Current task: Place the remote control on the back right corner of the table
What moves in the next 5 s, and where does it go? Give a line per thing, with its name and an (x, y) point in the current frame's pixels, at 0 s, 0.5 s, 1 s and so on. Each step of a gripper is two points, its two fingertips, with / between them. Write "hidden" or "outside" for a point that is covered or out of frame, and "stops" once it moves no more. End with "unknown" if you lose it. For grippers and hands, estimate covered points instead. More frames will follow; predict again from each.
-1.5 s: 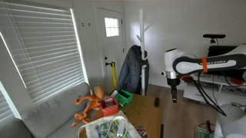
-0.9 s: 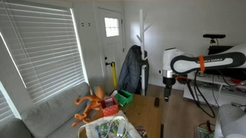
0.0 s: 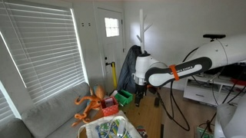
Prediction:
white remote control: (121, 129) (121, 129) (121, 129) (121, 129) (121, 129) (121, 129) (121, 129) (121, 129) (121, 129) (123, 128) (121, 122)
gripper: (141, 98)/(138, 106) (143, 99)/(138, 106) (135, 106)/(126, 111) (131, 115)/(118, 121) (129, 119)/(116, 124) (125, 125)/(112, 129) (124, 127)/(112, 132) (127, 130)/(115, 134) (129, 128)/(116, 132) (126, 130)/(119, 132) (124, 125)/(118, 126)

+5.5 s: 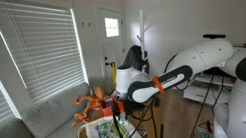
white remote control: (123, 115) (127, 121) (141, 113) (148, 109) (151, 103) (154, 97) (153, 96) (151, 98) (151, 99) stops
gripper: (126, 119)/(119, 119) (129, 126)/(122, 127) (145, 116)/(139, 116) (152, 111)/(146, 110) (157, 105)/(152, 104) (158, 99)/(153, 98) (156, 99)/(151, 98) (153, 100)/(148, 99) (153, 102)/(148, 101) (152, 102)/(148, 101) (154, 102)/(145, 100)

